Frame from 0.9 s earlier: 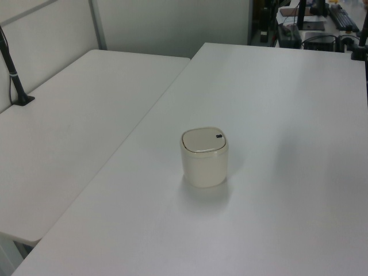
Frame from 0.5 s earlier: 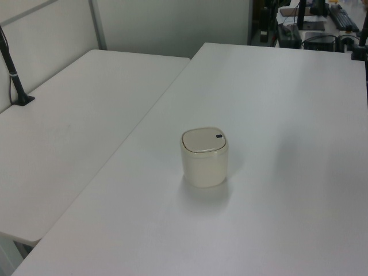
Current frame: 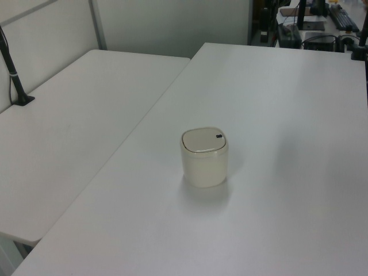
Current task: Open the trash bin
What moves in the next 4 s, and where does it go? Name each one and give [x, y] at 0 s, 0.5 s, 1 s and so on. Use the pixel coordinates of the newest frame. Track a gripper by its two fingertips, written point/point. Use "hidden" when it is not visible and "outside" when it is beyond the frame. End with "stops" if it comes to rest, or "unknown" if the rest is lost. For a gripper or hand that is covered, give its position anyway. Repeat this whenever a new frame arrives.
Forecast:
cream trash bin lid: [203, 140] [203, 140] [203, 140] [203, 140] [203, 140] [203, 140] [203, 138] [194, 132] [187, 128]
gripper: [271, 32]/[265, 43] [268, 40]/[267, 42] [263, 52]/[263, 53] [231, 98]/[231, 99] [219, 119]/[219, 119] [214, 133]/[214, 133] [214, 134]/[214, 134] [224, 95]/[224, 95] [254, 56]/[254, 57]

